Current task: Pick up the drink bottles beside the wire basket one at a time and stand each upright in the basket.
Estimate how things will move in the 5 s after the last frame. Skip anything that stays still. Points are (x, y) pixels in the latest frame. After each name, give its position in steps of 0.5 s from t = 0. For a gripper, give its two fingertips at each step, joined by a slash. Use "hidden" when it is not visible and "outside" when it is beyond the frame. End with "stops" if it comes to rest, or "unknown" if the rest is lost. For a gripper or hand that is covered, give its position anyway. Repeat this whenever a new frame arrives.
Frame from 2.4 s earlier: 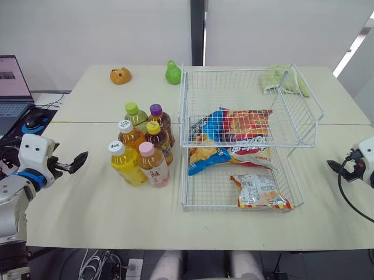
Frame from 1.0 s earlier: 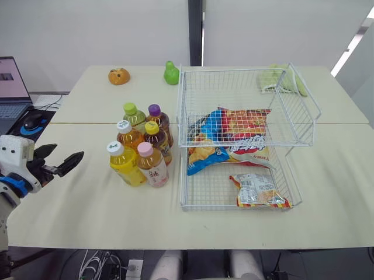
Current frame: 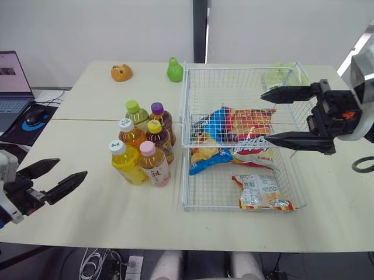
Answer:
yellow drink bottle with white cap: (127, 165) (130, 164) (127, 158) (115, 146) (102, 134) (81, 83) (192, 24) (265, 62) (274, 70) (278, 75) (275, 75)
left gripper: (60, 159)/(88, 171) (86, 144)/(117, 153) (99, 129)/(128, 136) (91, 115)/(114, 122) (83, 101)/(100, 108) (57, 28)/(71, 38) outside (279, 13)/(293, 29) (292, 16)/(311, 34) (288, 10)/(309, 25) (225, 5)/(246, 17)
right gripper: (261, 97)/(264, 138) (253, 102)/(257, 142) (249, 103)/(254, 143) (251, 100)/(256, 140) (253, 97)/(258, 137) (261, 92)/(264, 131) (287, 86)/(279, 124) (321, 81)/(301, 116) (328, 84)/(305, 117) (334, 81)/(309, 114) (333, 72)/(307, 106)

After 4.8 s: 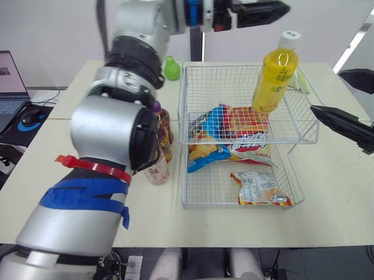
yellow drink bottle with white cap: (275, 75) (275, 75) (275, 75) (277, 75) (279, 76) (280, 76) (281, 77) (284, 77) (282, 76) (279, 76) (278, 75)
orange drink bottle with white cap: hidden (131, 139) (131, 139) (133, 139) (135, 138) (136, 138) (129, 133) (113, 96) (153, 27) (210, 54) (244, 72)
pale green drink bottle with green cap: hidden (136, 121) (136, 121) (137, 121) (140, 120) (141, 120) (142, 119) (143, 118) (142, 118) hidden hidden
left gripper: (270, 0)/(290, 8) (158, 12)/(180, 30) (86, 74)/(112, 91) (86, 96)/(113, 109) (102, 106)/(130, 114) (118, 113)/(142, 117) (121, 107)/(133, 110) (93, 79)/(108, 85) outside outside (261, 27)/(273, 39)
right gripper: (337, 73)/(310, 107) (326, 71)/(303, 105) (291, 81)/(279, 118) (272, 88)/(265, 127) (258, 93)/(254, 132) (247, 97)/(245, 137) (250, 95)/(248, 135) (267, 86)/(263, 126) (297, 87)/(285, 124) (319, 83)/(301, 119) (336, 78)/(312, 113)

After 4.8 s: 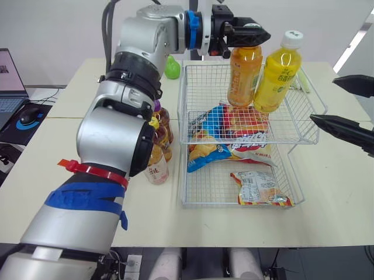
pale green drink bottle with green cap: hidden hidden (135, 120) (135, 120) (138, 119) (142, 118) (142, 118) (142, 118) (141, 96) (141, 59) (156, 44)
left gripper: (259, 24)/(271, 36) (264, 31)/(278, 44) (248, 3)/(265, 24) (146, 0)/(170, 20) (82, 70)/(109, 88) (94, 103)/(122, 113) (115, 94)/(140, 99) (128, 95)/(145, 98) (132, 70)/(145, 71) (129, 26)/(143, 27) (148, 6)/(162, 8)
right gripper: (333, 81)/(310, 116) (341, 73)/(315, 107) (344, 71)/(316, 104) (316, 80)/(297, 117) (270, 88)/(264, 129) (253, 92)/(251, 134) (252, 92)/(250, 134) (252, 92)/(250, 134) (260, 90)/(255, 131) (274, 87)/(265, 128) (289, 85)/(275, 124)

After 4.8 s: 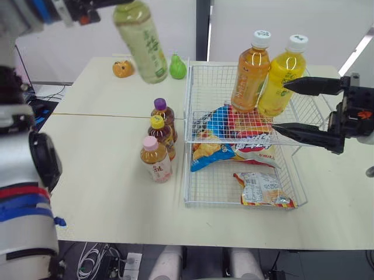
yellow drink bottle with white cap: (282, 79) (278, 77) (275, 77) (273, 78) (272, 78) (275, 79) (280, 80) stops
orange drink bottle with white cap: (251, 74) (247, 74) (243, 74) (242, 74) (241, 74) (244, 75) (249, 76) stops
pale green drink bottle with green cap: (140, 37) (180, 55) (212, 69) (213, 69) (213, 69) (215, 70) (220, 71) stops
peach drink bottle with pink cap: (157, 160) (154, 161) (152, 162) (152, 162) (152, 162) (154, 161) (158, 160) (158, 160) (153, 153) (142, 137) (151, 122)
left gripper: (128, 0)/(142, 0) (179, 14)/(192, 21) (222, 26)/(234, 39) (192, 17)/(209, 25) (121, 21)/(146, 28) (91, 90)/(119, 107) (109, 144)/(135, 157) (139, 137)/(167, 147) (141, 126)/(166, 133) (134, 104)/(153, 112) (150, 85)/(164, 95)
right gripper: (283, 85)/(271, 125) (298, 84)/(282, 122) (311, 83)/(291, 120) (313, 82)/(293, 118) (308, 85)/(289, 121) (282, 100)/(275, 139) (259, 114)/(263, 157) (255, 117)/(261, 161) (258, 115)/(262, 158) (262, 108)/(265, 151) (272, 103)/(272, 145)

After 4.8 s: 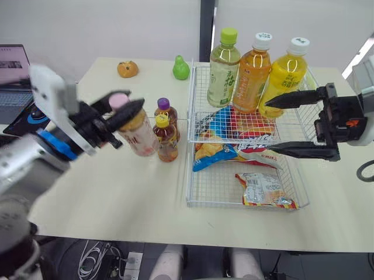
yellow drink bottle with white cap: (283, 80) (281, 80) (278, 79) (276, 78) (276, 78) (275, 77) (271, 76) (274, 77) (279, 77) stops
orange drink bottle with white cap: (252, 76) (249, 76) (246, 75) (244, 74) (244, 74) (243, 74) (240, 75) (243, 75) (247, 76) stops
pale green drink bottle with green cap: (223, 71) (220, 70) (217, 70) (214, 69) (214, 69) (214, 69) (212, 70) (215, 70) (219, 71) stops
peach drink bottle with pink cap: (135, 127) (175, 115) (215, 102) (255, 90) (263, 93) (269, 96) (266, 95) (269, 96) (273, 96) stops
iced tea bottle with yellow cap: (165, 139) (163, 139) (161, 140) (158, 141) (158, 141) (158, 141) (156, 142) (159, 141) (162, 140) stops
left gripper: (130, 92)/(144, 100) (179, 76)/(193, 87) (228, 60)/(242, 74) (277, 45)/(290, 61) (292, 44)/(307, 64) (288, 38)/(304, 61) (208, 9)/(225, 35) (154, 57)/(174, 78) (106, 124)/(131, 139) (122, 126)/(148, 137) (148, 116)/(174, 123)
right gripper: (264, 104)/(266, 147) (284, 101)/(281, 143) (303, 98)/(295, 139) (323, 94)/(309, 135) (324, 96)/(310, 136) (325, 97)/(310, 137) (322, 93)/(307, 136) (300, 97)/(291, 140) (272, 102)/(271, 146) (265, 106)/(267, 151) (265, 109)/(267, 154)

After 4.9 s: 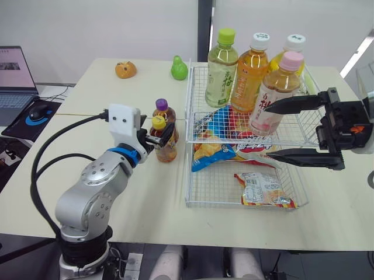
yellow drink bottle with white cap: (282, 78) (283, 78) (284, 78) (282, 77) (277, 76) (275, 75) (275, 75) (275, 75) (274, 76) (274, 77) (280, 78)
orange drink bottle with white cap: (250, 76) (251, 76) (252, 76) (251, 75) (246, 74) (244, 74) (244, 73) (244, 73) (243, 73) (243, 74) (248, 74)
pale green drink bottle with green cap: (221, 71) (223, 71) (224, 71) (222, 70) (217, 70) (214, 69) (214, 69) (214, 69) (214, 70) (215, 70) (220, 70)
iced tea bottle with yellow cap: (164, 139) (164, 143) (164, 146) (138, 82) (177, 52) (224, 81) (240, 92) (242, 91) (241, 92) (241, 92) (245, 93)
left gripper: (147, 116)/(174, 123) (151, 119)/(172, 123) (156, 122)/(169, 124) (123, 45)/(139, 50) (167, 7)/(183, 14) (235, 30)/(249, 47) (254, 47)/(267, 64) (258, 43)/(271, 62) (223, 33)/(236, 57) (166, 40)/(182, 62) (150, 80)/(171, 93)
right gripper: (264, 110)/(266, 154) (267, 108)/(268, 152) (271, 106)/(269, 150) (283, 101)/(279, 143) (296, 98)/(288, 138) (307, 97)/(296, 136) (313, 98)/(300, 137) (315, 98)/(301, 137) (312, 103)/(300, 145) (295, 111)/(287, 158) (273, 115)/(267, 161)

